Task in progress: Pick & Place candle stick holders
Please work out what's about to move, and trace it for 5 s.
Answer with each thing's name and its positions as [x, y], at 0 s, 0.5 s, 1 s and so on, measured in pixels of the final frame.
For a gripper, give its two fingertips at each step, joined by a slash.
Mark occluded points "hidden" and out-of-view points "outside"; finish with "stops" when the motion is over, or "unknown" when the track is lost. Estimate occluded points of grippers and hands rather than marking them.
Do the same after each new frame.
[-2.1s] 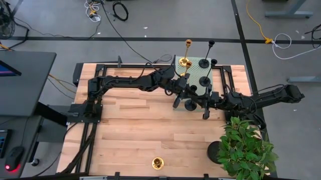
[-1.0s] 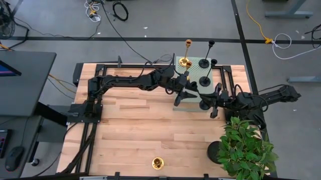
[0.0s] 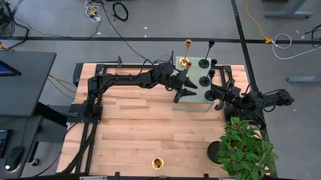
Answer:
robot's left gripper: [198, 89]/[197, 95] [198, 89]/[197, 95] [198, 89]/[197, 95] [198, 90]/[197, 95] [198, 90]/[197, 95] [198, 90]/[197, 95] [198, 90]/[197, 95] [198, 90]/[197, 95] [198, 90]/[197, 95] [196, 90]/[195, 95] [189, 91]/[188, 96]
robot's right gripper: [210, 85]/[210, 85] [213, 85]/[213, 85] [211, 83]/[211, 83] [207, 84]/[207, 84] [206, 85]/[206, 85] [205, 86]/[205, 86] [205, 87]/[205, 86] [204, 87]/[206, 85] [205, 88]/[207, 84] [208, 87]/[211, 83] [210, 92]/[212, 87]

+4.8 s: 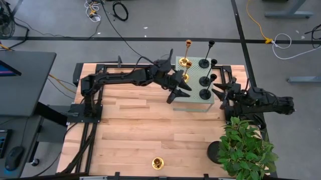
gold candlestick holder: [158, 163] [158, 163] [158, 163] [158, 163] [158, 163] [158, 163] [158, 163] [158, 163] [162, 149] [166, 135] [171, 115]
robot's left gripper: [192, 91]/[190, 96] [183, 93]/[182, 98] [176, 109]/[175, 114] [161, 134]/[159, 140] [151, 149]/[149, 156] [155, 159]/[152, 165] [161, 163]/[158, 169] [161, 164]/[160, 166] [163, 161]/[163, 161] [169, 137]/[169, 137] [175, 114]/[175, 114]
robot's right gripper: [211, 89]/[213, 84] [210, 97]/[211, 92] [210, 102]/[210, 97] [211, 104]/[210, 98] stops

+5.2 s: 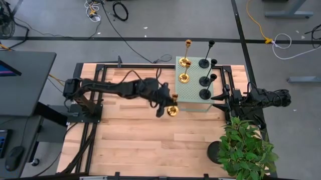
gold candlestick holder: [174, 106] [178, 94] [181, 91] [183, 90] stops
robot's left gripper: [177, 105]/[177, 106] [181, 91]/[181, 92] [187, 87]/[187, 87] [189, 86]/[189, 86] [188, 87]/[189, 88] [189, 87]/[189, 88] [190, 86]/[190, 88] [189, 85]/[189, 90] [181, 79]/[182, 86] [168, 76]/[169, 82] [151, 85]/[152, 91]
robot's right gripper: [212, 105]/[211, 99] [212, 104]/[211, 99] [212, 105]/[211, 99] [211, 105]/[211, 99] [211, 105]/[211, 99] [211, 105]/[211, 99] [211, 105]/[211, 99] [211, 105]/[211, 99] [211, 103]/[211, 97] [213, 96]/[214, 91] [205, 100]/[206, 95]

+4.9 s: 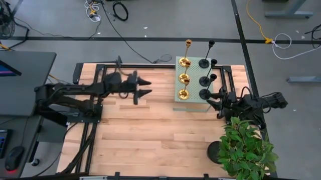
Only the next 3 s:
robot's left gripper: [153, 83]/[153, 90] [144, 95]/[144, 102] [137, 100]/[136, 106] [136, 100]/[134, 107] [131, 98]/[129, 105] [128, 109]/[124, 116] [124, 114]/[120, 121]

